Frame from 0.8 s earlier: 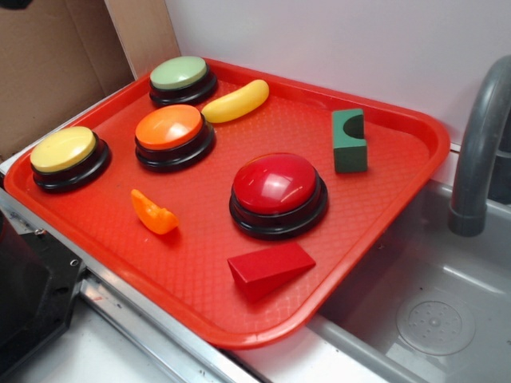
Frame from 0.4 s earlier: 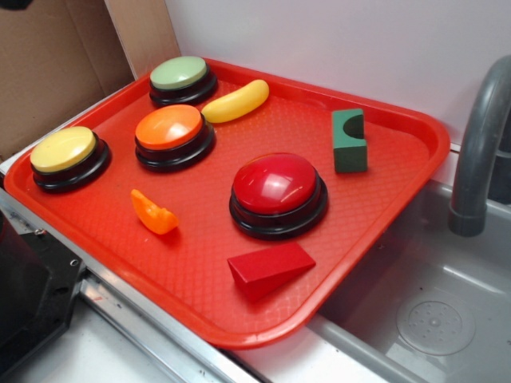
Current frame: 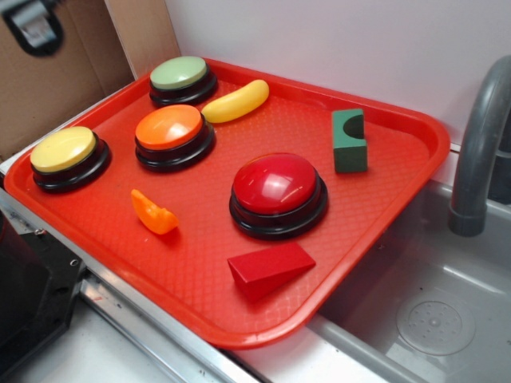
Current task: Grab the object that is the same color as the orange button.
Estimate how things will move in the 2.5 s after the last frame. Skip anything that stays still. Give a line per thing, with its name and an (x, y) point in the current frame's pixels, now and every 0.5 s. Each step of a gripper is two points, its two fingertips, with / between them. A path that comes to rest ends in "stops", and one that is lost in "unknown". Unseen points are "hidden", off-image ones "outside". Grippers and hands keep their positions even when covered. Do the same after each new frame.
robot's right gripper: (45, 12)/(58, 40) (147, 94)/(117, 140) (186, 165)/(138, 207) (185, 210)/(138, 249) (197, 213)/(157, 259) (190, 221)/(161, 259)

